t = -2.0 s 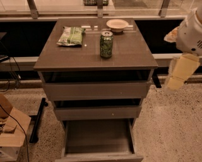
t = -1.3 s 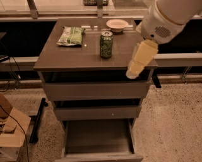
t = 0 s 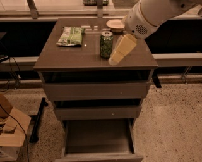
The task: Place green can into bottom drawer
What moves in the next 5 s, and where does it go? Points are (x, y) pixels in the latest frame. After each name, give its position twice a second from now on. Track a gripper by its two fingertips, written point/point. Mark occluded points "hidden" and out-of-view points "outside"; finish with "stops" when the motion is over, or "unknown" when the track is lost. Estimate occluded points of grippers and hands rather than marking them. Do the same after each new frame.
green can: (106, 44) (106, 44) (106, 44) (106, 44) (106, 44) (106, 44) (106, 44) (106, 43) (103, 40) (99, 43) (96, 51)
gripper: (112, 63)/(122, 22) (105, 58)/(116, 21) (103, 56)/(114, 25) (101, 56)/(113, 28) (100, 56)/(112, 30) (99, 55)/(110, 32) (98, 51)/(107, 34) (98, 45)/(103, 36) (96, 43)/(101, 34) (91, 46)/(97, 35) (87, 56)/(94, 42)

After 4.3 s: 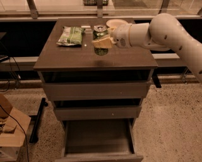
green can: (101, 40) (97, 48) (104, 68) (104, 70) (104, 75) (113, 92) (115, 97) (115, 107) (116, 117) (114, 123) (112, 128)
gripper: (93, 43)/(98, 33) (89, 53)/(95, 40) (95, 72)/(102, 59) (95, 74)/(102, 61) (95, 79)/(102, 65) (105, 95)/(112, 84) (106, 100)/(114, 89) (108, 110)/(114, 100) (110, 120)/(115, 110) (108, 125)/(113, 115) (106, 129)/(112, 121)

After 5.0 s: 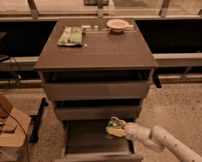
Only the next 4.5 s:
green can: (112, 128) (108, 130) (105, 133) (105, 134) (104, 134) (102, 133) (100, 133) (100, 134) (101, 135) (102, 136)
gripper: (106, 129)/(112, 121) (103, 132)/(107, 124) (100, 134)/(104, 127) (99, 135)/(104, 127) (99, 136)/(104, 128) (97, 137)/(101, 127) (94, 138)/(99, 128) (93, 139)/(99, 127) (93, 141)/(101, 125) (92, 143)/(102, 123)

